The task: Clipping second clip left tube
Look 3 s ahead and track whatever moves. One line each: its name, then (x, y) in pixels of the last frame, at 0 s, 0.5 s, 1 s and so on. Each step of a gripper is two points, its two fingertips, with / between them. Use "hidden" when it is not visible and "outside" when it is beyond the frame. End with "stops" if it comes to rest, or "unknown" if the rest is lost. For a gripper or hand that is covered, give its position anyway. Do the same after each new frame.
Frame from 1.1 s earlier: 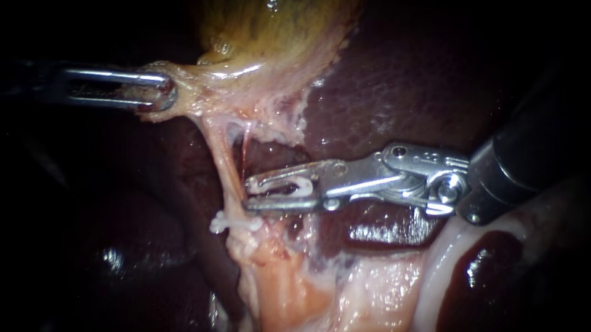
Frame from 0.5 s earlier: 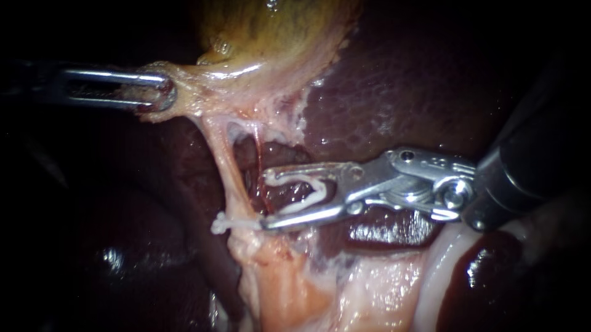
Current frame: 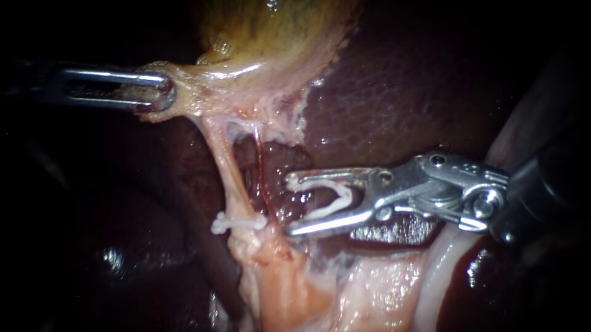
white surgical clip: (320, 200) (296, 201) (271, 203) (252, 215) (243, 228) (238, 227) (235, 230)
right gripper: (287, 178)/(286, 231) (264, 181)/(260, 233) (241, 184)/(234, 234) (221, 196)/(216, 247) (207, 210)/(204, 260) (201, 217)/(199, 251) (196, 224)/(196, 239)

